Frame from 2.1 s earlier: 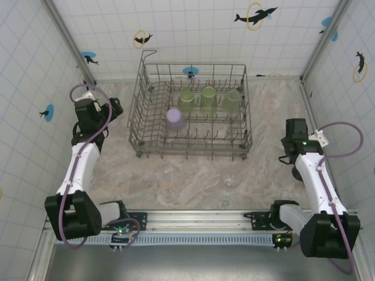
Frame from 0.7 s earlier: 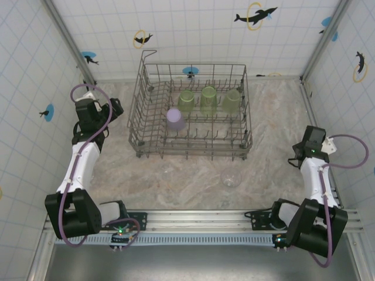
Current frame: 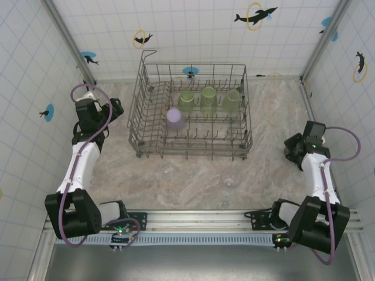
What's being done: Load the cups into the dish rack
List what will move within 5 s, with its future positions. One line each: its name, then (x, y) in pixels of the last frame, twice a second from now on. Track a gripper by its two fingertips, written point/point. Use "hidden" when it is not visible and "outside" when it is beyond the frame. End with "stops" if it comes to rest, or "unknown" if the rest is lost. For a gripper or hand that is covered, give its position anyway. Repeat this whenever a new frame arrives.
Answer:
black mug: (293, 153) (288, 131) (284, 107) (258, 86) (228, 82) (211, 89) (199, 93) (195, 96) (198, 96) (196, 97) (194, 99)
robot's left gripper: (102, 111)/(118, 100) (107, 101)/(123, 91) (117, 94)/(132, 84) (135, 90)/(149, 80) (155, 90)/(168, 80) (172, 94)/(182, 81) (179, 95)/(186, 79) (184, 98)/(189, 81) (189, 101)/(194, 84) (191, 99)/(195, 84) (191, 98)/(194, 83)
robot's right gripper: (292, 145)/(292, 146) (287, 125)/(288, 125) (284, 104)/(285, 104) (257, 84)/(258, 85) (230, 80)/(231, 80) (213, 90)/(213, 90) (201, 96)/(201, 96) (196, 99)/(196, 99) (201, 99)/(201, 99) (195, 104)/(196, 103) (195, 104)/(196, 104)

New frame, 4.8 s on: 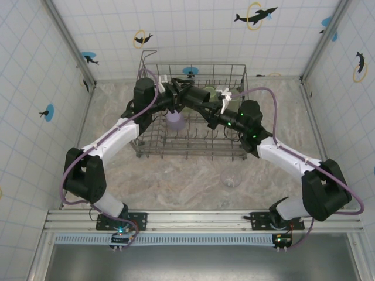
black mug: (195, 98) (194, 100) (190, 101) (196, 103) (198, 109) (200, 110) (201, 113) (201, 115) (201, 117) (202, 119) (202, 121)
robot's left gripper: (191, 98)/(194, 83) (190, 99)/(194, 85) (183, 98)/(191, 87) (187, 93)/(202, 88) (185, 100)/(202, 97) (187, 99)/(204, 96) (188, 100)/(205, 97) (188, 103)/(204, 99) (189, 108)/(205, 103) (190, 107)/(206, 103) (191, 106)/(209, 100)
robot's right gripper: (195, 104)/(196, 104) (195, 105)/(199, 101) (203, 104)/(216, 96) (219, 110)/(237, 104) (229, 112)/(249, 108) (236, 115)/(256, 111) (240, 114)/(259, 112) (240, 115)/(259, 112) (241, 115)/(260, 113) stops

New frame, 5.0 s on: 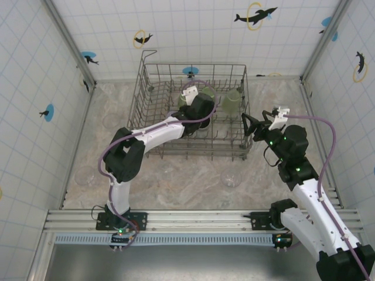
robot's left gripper: (191, 106)/(209, 100) (190, 105)/(209, 98) (191, 102)/(210, 95) (188, 100)/(208, 93) (161, 94)/(182, 86) (132, 101)/(152, 90) (110, 107)/(129, 94) (96, 118)/(111, 102) (95, 131)/(107, 114) (98, 135)/(108, 120) (102, 137)/(109, 125)
robot's right gripper: (243, 114)/(262, 112) (244, 114)/(262, 112) (244, 114)/(262, 112) (243, 114)/(261, 114) (240, 116)/(258, 117) (238, 116)/(255, 118) (235, 119)/(253, 120) (235, 119)/(253, 120) (236, 120)/(254, 122) (239, 119)/(257, 121) (239, 120)/(257, 122)

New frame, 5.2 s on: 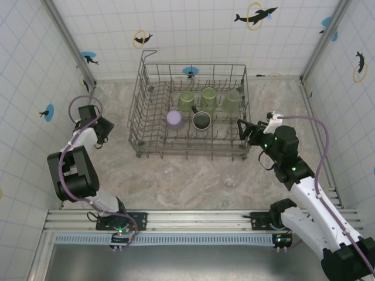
clear plastic cup: (112, 122) (112, 122) (111, 121) (109, 115) (108, 109) (111, 100) (118, 90) (137, 84) (153, 85) (159, 86) (166, 87)
robot's left gripper: (103, 135)/(109, 125) (108, 130)/(108, 130) (107, 129)/(108, 128) (107, 121)/(107, 121) (111, 117)/(111, 117) (111, 108)/(111, 108) (115, 100)/(115, 100) (131, 91)/(131, 91) (148, 91)/(148, 90) (157, 90)/(157, 90) (165, 91)/(165, 91)
robot's right gripper: (239, 120)/(258, 122) (240, 120)/(258, 122) (239, 121)/(257, 123) (231, 123)/(249, 125) (220, 123)/(237, 126) (209, 118)/(226, 121) (198, 112)/(213, 114) (189, 105)/(201, 106) (183, 92)/(191, 95) (179, 82)/(185, 89) (177, 76)/(181, 85)

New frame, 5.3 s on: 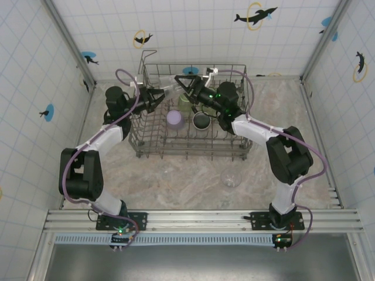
clear plastic cup: (171, 87) (171, 87) (175, 87) (179, 94) (171, 108) (160, 117) (152, 126) (149, 131) (145, 135) (144, 139) (143, 140)
robot's left gripper: (168, 92)/(168, 92) (169, 93)/(169, 89) (164, 92)/(167, 82) (139, 85)/(150, 75) (103, 100)/(116, 87) (99, 116)/(111, 102) stops
robot's right gripper: (176, 77)/(179, 85) (177, 76)/(178, 82) (182, 76)/(185, 82) (186, 82)/(192, 86) (169, 100)/(180, 99) (148, 118)/(159, 110) (145, 128)/(155, 117) (143, 136)/(151, 125) (139, 134)/(147, 123) (140, 138)/(149, 126) (137, 136)/(147, 123)

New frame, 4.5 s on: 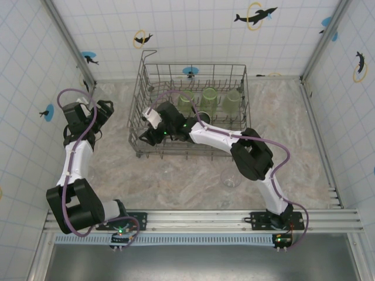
clear plastic cup: (87, 176) (87, 176) (87, 176) (87, 176) (87, 176) (87, 176) (87, 176) (87, 176) (87, 175) (88, 172) (87, 160)
robot's left gripper: (101, 117)/(111, 103) (101, 117)/(111, 103) (100, 117)/(110, 103) (98, 117)/(109, 103) (95, 121)/(106, 106) (85, 134)/(98, 117) (79, 156)/(89, 136) (87, 170)/(96, 152) (91, 171)/(97, 162) (94, 166)/(94, 166) (97, 153)/(97, 153)
robot's right gripper: (140, 138)/(149, 126) (137, 136)/(147, 123) (145, 132)/(159, 117) (156, 134)/(172, 120) (174, 138)/(191, 124) (193, 136)/(211, 125) (195, 136)/(213, 125) (194, 135)/(212, 126) (194, 134)/(212, 126) (193, 135)/(211, 126) (193, 138)/(210, 129)

